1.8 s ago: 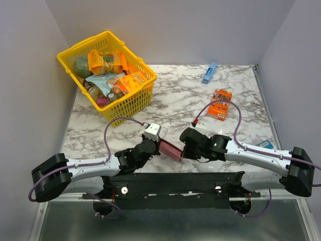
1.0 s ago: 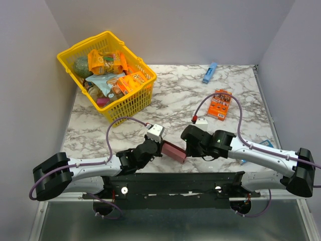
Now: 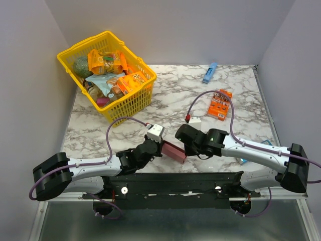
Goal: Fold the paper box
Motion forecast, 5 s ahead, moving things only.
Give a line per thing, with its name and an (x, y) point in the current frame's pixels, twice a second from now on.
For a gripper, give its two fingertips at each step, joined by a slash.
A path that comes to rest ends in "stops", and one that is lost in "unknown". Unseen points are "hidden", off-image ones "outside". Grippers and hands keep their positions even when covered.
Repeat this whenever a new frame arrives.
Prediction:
robot's left gripper: (164, 141)/(164, 141) (164, 142)/(164, 142) (163, 142)/(163, 143) (155, 144)/(160, 147) (153, 137)/(162, 138) (157, 140)/(166, 141) (160, 142)/(165, 142) (161, 143)/(164, 143) (163, 143)/(164, 143) (159, 141)/(165, 142) (159, 142)/(162, 143)
robot's right gripper: (187, 151)/(187, 151) (183, 156)/(183, 156) (182, 158)/(182, 158) stops

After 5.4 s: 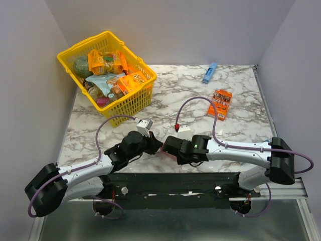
pink paper box: (173, 152) (173, 152) (173, 152) (174, 152) (174, 152) (174, 152) (174, 156) (174, 159) (174, 161) (176, 160) (182, 143)
robot's left gripper: (162, 143)/(162, 143) (162, 143)/(162, 143) (161, 144)/(161, 144) (163, 144)/(163, 144) (161, 144)/(163, 144) (164, 144)/(164, 144) (164, 145)/(165, 145) (146, 156)/(156, 156) (137, 143)/(150, 142) (135, 139)/(149, 140) (135, 131)/(149, 132)
robot's right gripper: (182, 159)/(182, 159) (182, 159)/(182, 159) (182, 159)/(182, 159) (183, 159)/(183, 159) (183, 159)/(183, 159) (183, 159)/(183, 159) (182, 160)/(182, 160) (168, 159)/(175, 156) (166, 159)/(182, 152) (167, 163)/(181, 153) (175, 143)/(189, 139)

